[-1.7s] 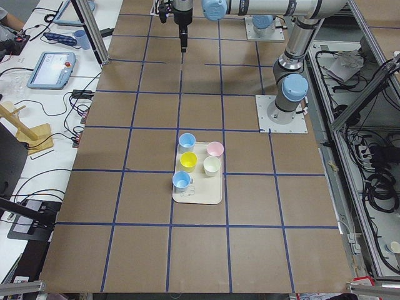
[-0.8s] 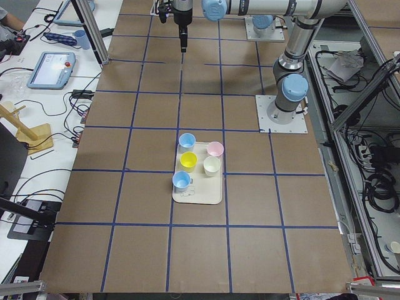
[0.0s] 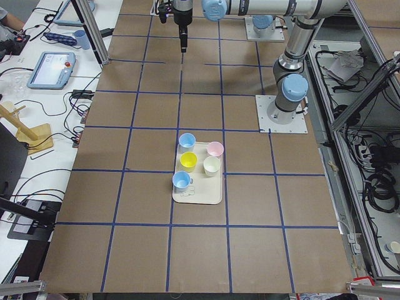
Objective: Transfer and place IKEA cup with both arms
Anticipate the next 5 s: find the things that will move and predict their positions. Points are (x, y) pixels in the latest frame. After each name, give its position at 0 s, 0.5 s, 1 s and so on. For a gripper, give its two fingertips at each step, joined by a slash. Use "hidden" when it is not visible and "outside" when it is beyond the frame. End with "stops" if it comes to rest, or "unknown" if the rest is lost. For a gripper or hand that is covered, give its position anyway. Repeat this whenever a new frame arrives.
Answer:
robot's left gripper: (184, 53)/(183, 40) (184, 53)/(183, 40) (184, 50)/(183, 37) (186, 50)/(184, 36) (186, 53)/(184, 37) (186, 53)/(182, 34) (180, 37)/(175, 17) (173, 19)/outside (180, 11)/outside (185, 8)/outside (182, 5)/outside
robot's right gripper: outside outside outside outside outside outside outside outside outside outside/(183, 0) outside/(183, 2)

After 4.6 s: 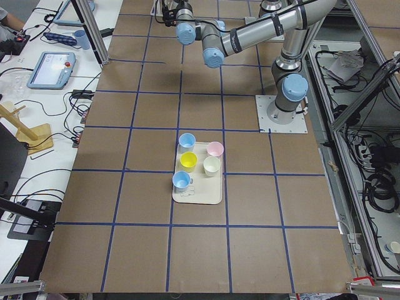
grey plastic cup: hidden hidden hidden hidden hidden hidden hidden (172, 17) (175, 22) (180, 39) (185, 66)
robot's left gripper: (185, 8)/outside (182, 5)/outside (180, 4)/outside outside outside outside (177, 0)/outside (173, 5)/(173, 4) (172, 16)/(171, 15) (184, 33)/(184, 32) (191, 54)/(191, 54)
robot's right gripper: outside/(183, 1) outside/(183, 2) outside/(185, 4) outside/(186, 5) outside/(186, 5) outside/(186, 6) outside/(185, 1) outside outside outside outside

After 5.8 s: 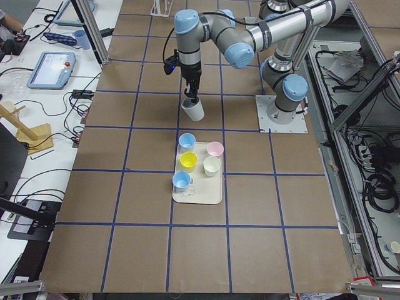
grey plastic cup: (193, 110) (195, 130) (198, 151) (200, 171) (202, 177) (203, 182) (205, 186) stops
robot's left gripper: (194, 104)/(195, 104) (198, 134)/(199, 133) (205, 155)/(206, 154) (206, 169)/(207, 169) (208, 179)/(208, 179) (208, 181)/(209, 181) (205, 182)/(214, 173) (197, 157)/(209, 141) (193, 114)/(201, 97) (193, 76)/(198, 61) (196, 53)/(198, 40)

